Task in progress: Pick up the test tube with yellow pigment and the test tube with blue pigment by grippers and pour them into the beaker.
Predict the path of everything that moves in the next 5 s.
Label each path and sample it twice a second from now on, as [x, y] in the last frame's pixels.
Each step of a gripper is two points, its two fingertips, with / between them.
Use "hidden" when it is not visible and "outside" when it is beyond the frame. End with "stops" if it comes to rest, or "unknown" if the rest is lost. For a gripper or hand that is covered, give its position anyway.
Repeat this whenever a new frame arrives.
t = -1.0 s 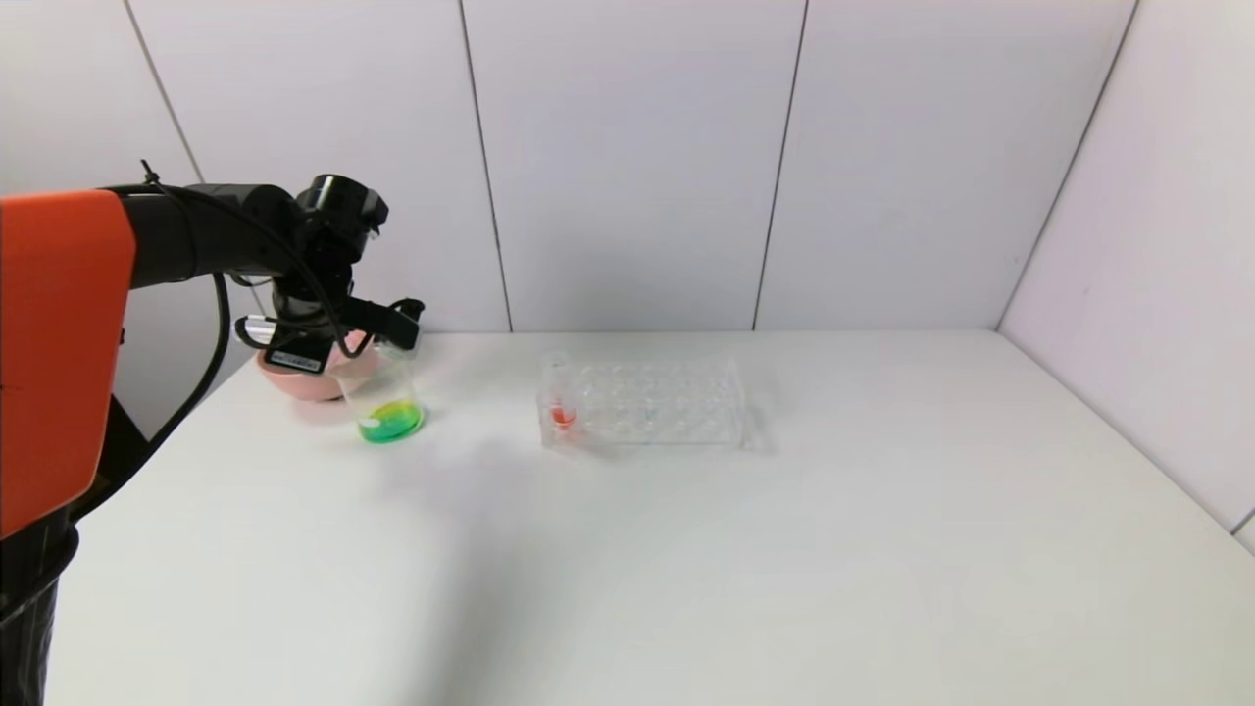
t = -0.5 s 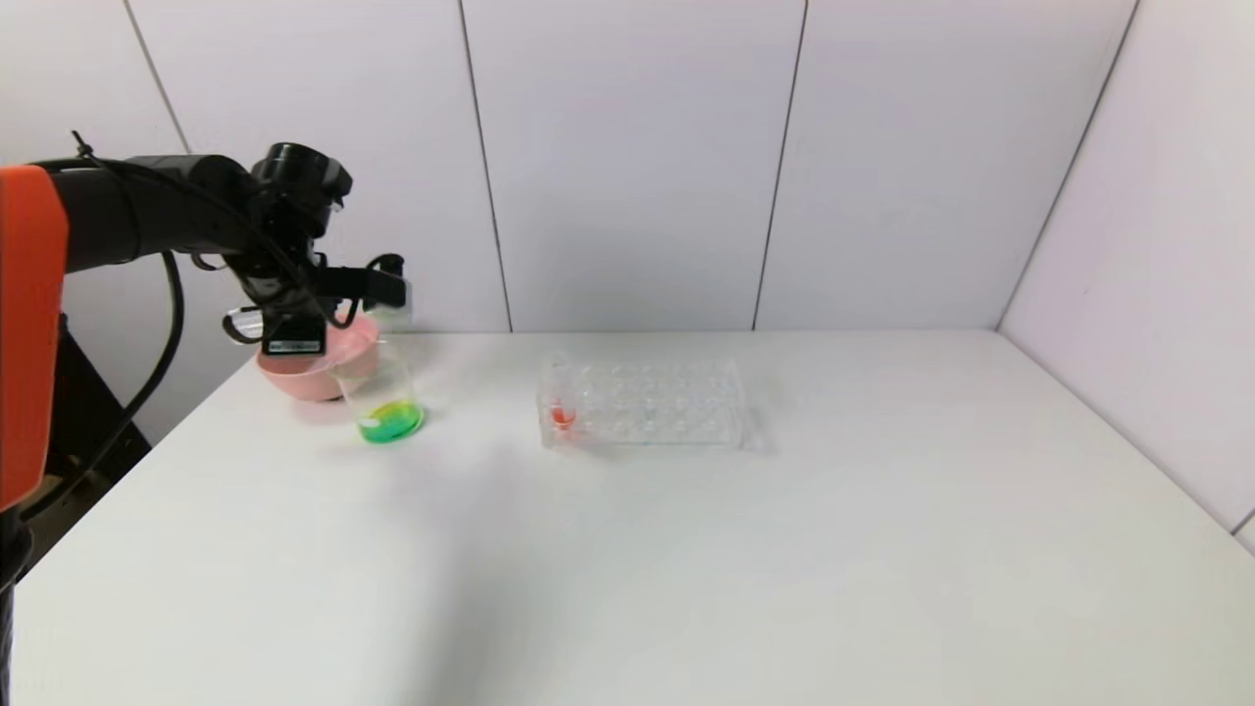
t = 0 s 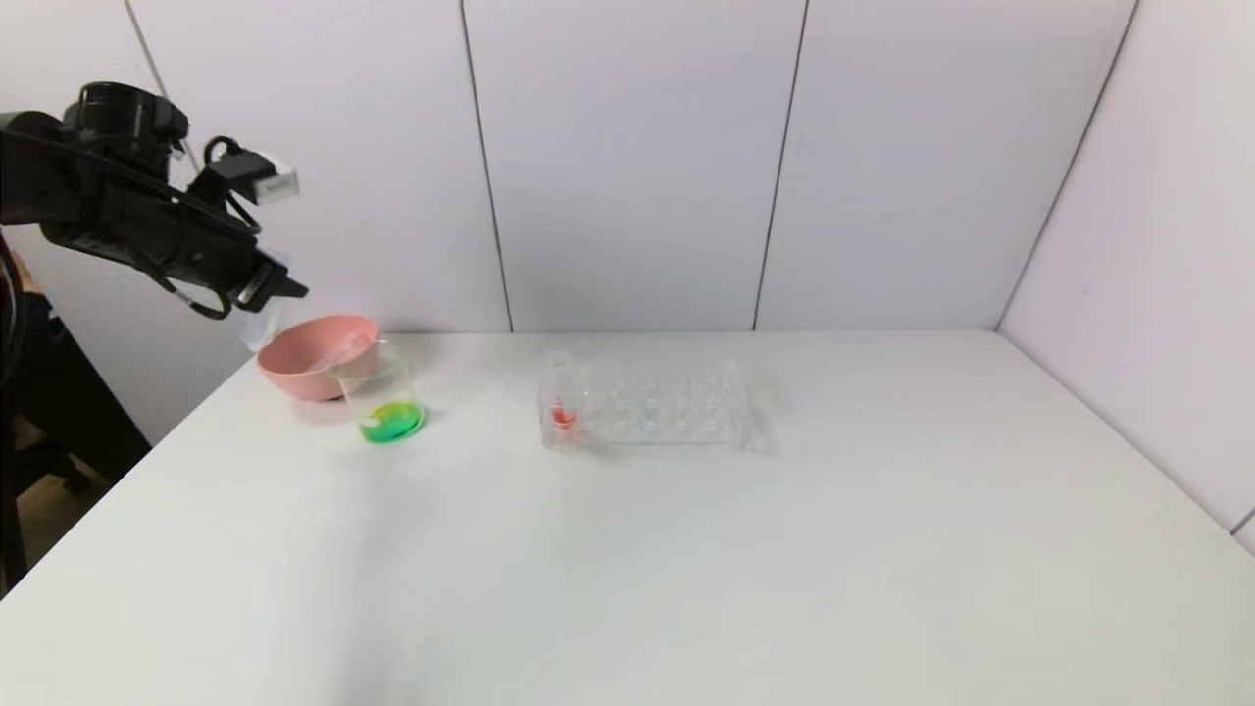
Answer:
clear test tube: [267, 306] [286, 272] [306, 297] [319, 347] stops
robot's left gripper: [276, 263]/[294, 274] [281, 204]/[298, 206] [301, 256]/[317, 257] [289, 257]/[328, 260] [260, 212]/[322, 217] [112, 4]/outside outside outside outside outside outside

